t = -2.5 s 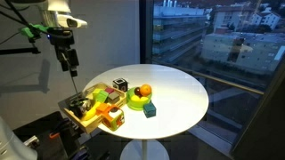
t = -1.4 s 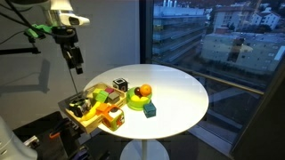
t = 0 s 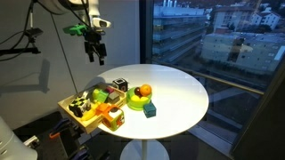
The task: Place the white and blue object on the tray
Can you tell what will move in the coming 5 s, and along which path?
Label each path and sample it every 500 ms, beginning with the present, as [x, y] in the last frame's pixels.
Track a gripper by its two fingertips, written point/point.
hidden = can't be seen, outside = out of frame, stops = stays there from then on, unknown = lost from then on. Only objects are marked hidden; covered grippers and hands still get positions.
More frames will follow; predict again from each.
gripper: [101, 65]/[93, 63] [110, 68]/[101, 65] [111, 69]/[102, 66] [113, 68]/[105, 65] [117, 70]/[109, 66] [120, 73]/[113, 69] [123, 77]/[116, 73] [123, 79]/[117, 76] [124, 81]/[117, 78] [125, 82]/[118, 79] [126, 83]/[119, 81]

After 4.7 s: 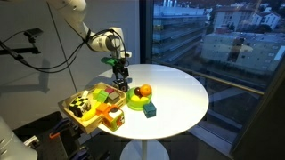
dark cube with white patterns: [120, 85] [121, 85] [122, 85] [121, 83] [119, 80] [116, 80] [115, 86] [115, 89] stops
gripper: [125, 82]/[118, 79] [126, 84]/[119, 81] [124, 84]/[121, 82] [123, 79]/[121, 79] [120, 74]/[119, 73] [119, 75]/[117, 75] [118, 83]/[117, 82] [117, 89]/[116, 88] [119, 87]/[113, 84] [120, 80]/[113, 77] [116, 72]/[109, 69]

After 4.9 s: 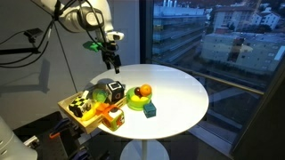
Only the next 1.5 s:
gripper: [117, 73]/[109, 70] [110, 69]/[103, 65] [106, 63]/[99, 59] unknown

